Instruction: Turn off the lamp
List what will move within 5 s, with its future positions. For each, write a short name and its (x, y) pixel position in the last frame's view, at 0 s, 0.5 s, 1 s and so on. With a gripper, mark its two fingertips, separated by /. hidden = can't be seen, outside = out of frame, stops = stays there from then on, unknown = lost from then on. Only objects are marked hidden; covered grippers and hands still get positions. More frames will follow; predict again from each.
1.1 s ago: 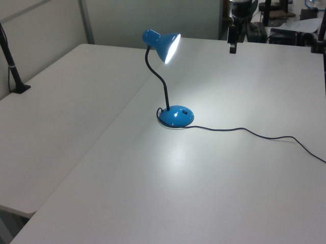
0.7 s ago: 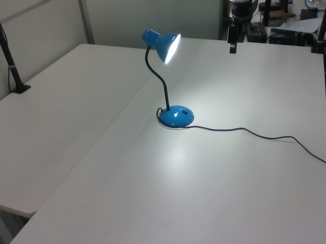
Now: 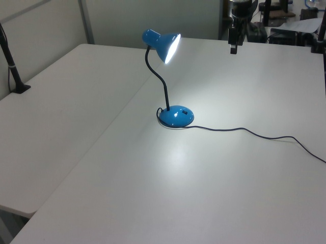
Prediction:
gripper: (239, 45)/(234, 53) (236, 51)/(236, 51) (230, 61)/(230, 61) (213, 83)/(213, 83) (200, 98)/(200, 98) (192, 106)/(192, 106) (191, 112)/(191, 112) (188, 111)/(188, 111) (187, 111)/(187, 111) (188, 113)/(188, 113) (188, 114)/(187, 115)

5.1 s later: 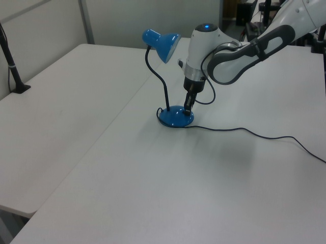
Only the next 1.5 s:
gripper: (188, 114)/(187, 115) (200, 106)/(200, 106) (223, 78)/(223, 80) (241, 47)/(236, 53)

